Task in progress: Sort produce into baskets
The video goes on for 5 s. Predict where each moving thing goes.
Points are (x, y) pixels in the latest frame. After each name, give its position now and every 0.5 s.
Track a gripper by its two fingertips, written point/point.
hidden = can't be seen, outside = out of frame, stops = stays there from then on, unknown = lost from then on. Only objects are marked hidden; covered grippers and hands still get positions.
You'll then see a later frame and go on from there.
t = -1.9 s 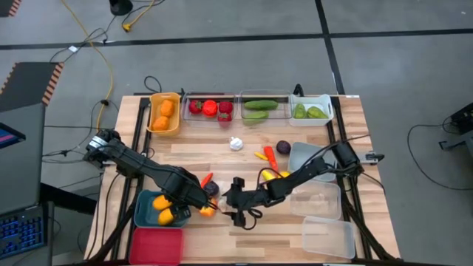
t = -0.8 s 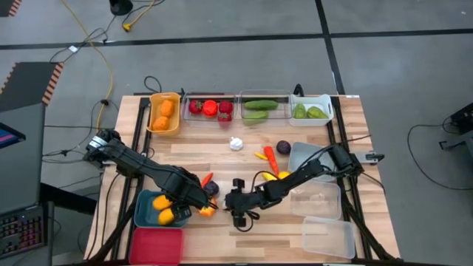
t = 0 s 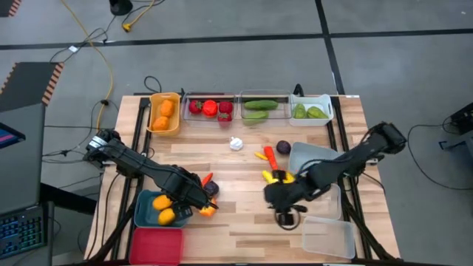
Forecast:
robot's left gripper: (175, 190)/(180, 203) (177, 189)/(181, 202) (177, 189)/(181, 202) (179, 190)/(183, 203) (202, 181)/(206, 194) (227, 151)/(233, 164) (225, 134)/(234, 143) (233, 140)/(241, 149) (235, 138)/(243, 146) (247, 133)/(256, 140) (253, 130)/(263, 136)
robot's right gripper: (268, 208)/(267, 199) (306, 200)/(306, 192) (311, 206)/(311, 194) stops

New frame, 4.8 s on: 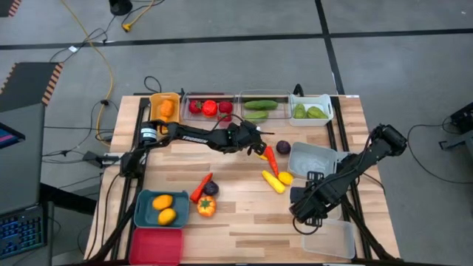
white garlic bulb: hidden hidden hidden hidden hidden hidden (284, 157) (292, 184) (295, 193) (298, 193) (301, 193)
robot's left gripper: (250, 132)/(259, 138) (252, 130)/(262, 135) (254, 128)/(263, 133) (253, 129)/(262, 135) (254, 131)/(259, 134) (266, 137)/(271, 140) (286, 151)/(290, 157) (294, 184)/(297, 192) (300, 186)/(302, 195) (296, 182)/(298, 190) (302, 186)/(304, 195)
robot's right gripper: (310, 207)/(311, 194) (309, 207)/(310, 194) (309, 207)/(310, 194) (309, 207)/(310, 194) (309, 207)/(310, 194) (310, 201)/(310, 188) (311, 191)/(312, 177) (310, 183)/(311, 170) stops

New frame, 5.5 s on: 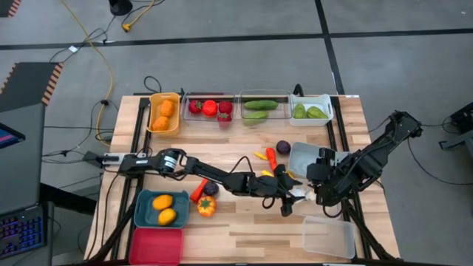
beige garlic bulb: (313, 196) hidden hidden hidden hidden (323, 196) stops
white garlic bulb: (299, 195) (301, 201) (302, 206) stops
robot's left gripper: (302, 184)/(305, 196) (302, 178)/(306, 191) (294, 168)/(296, 182) (282, 163)/(283, 178) (256, 152)/(257, 168) (226, 145)/(230, 160) (220, 153)/(223, 167) (212, 155)/(216, 169) (214, 160)/(216, 174) stops
robot's right gripper: (309, 184)/(310, 170) (309, 184)/(310, 171) (307, 186)/(308, 172) (306, 185)/(308, 172) (302, 177)/(305, 164) (296, 176)/(300, 164) (296, 181)/(299, 168) (288, 179)/(293, 160) (275, 170)/(280, 152) (260, 180)/(267, 163) (261, 182)/(267, 167)

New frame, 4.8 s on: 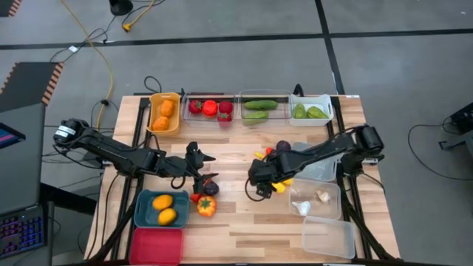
large yellow corn cob: (273, 182) (273, 182) (274, 182) (274, 181) (271, 178) hidden (297, 165) (310, 164) (305, 169) stops
robot's right gripper: (261, 183)/(267, 167) (265, 181)/(271, 166) (269, 185)/(273, 172) (269, 182)/(272, 175) (265, 181)/(267, 174) (271, 175)/(272, 168) (291, 166)/(292, 158) (306, 163)/(307, 155) (306, 165)/(309, 155) (307, 162)/(310, 150) (275, 158)/(278, 147)

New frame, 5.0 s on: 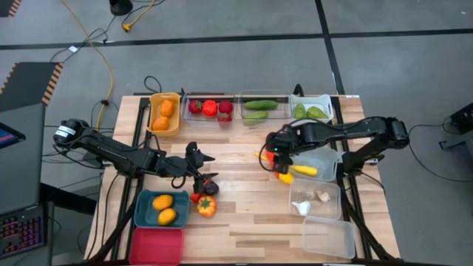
robot's right gripper: (275, 158)/(278, 147) (261, 156)/(264, 145) (257, 157)/(260, 148) (256, 158)/(258, 150) (257, 156)/(258, 153) (259, 157)/(259, 156) (269, 162)/(269, 160) (290, 164)/(291, 162) (309, 166)/(310, 163) (309, 170)/(311, 160) (308, 170)/(311, 160)

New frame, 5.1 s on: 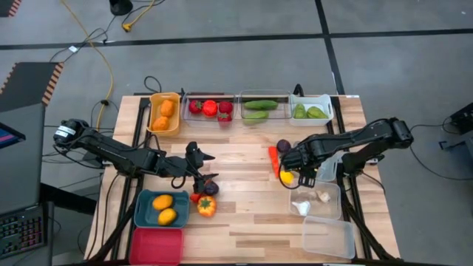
robot's left gripper: (215, 159)/(218, 174) (214, 153)/(219, 173) (218, 163)/(218, 184) (207, 179)/(208, 199) (197, 199)/(208, 210) (203, 201)/(215, 208) (211, 208)/(223, 213) (207, 207)/(223, 219) (201, 197)/(217, 208) (202, 194)/(217, 208) (200, 198)/(214, 212)
robot's right gripper: (308, 170)/(311, 160) (308, 170)/(311, 160) (308, 170)/(310, 160) (305, 170)/(308, 161) (302, 171)/(305, 161) stops

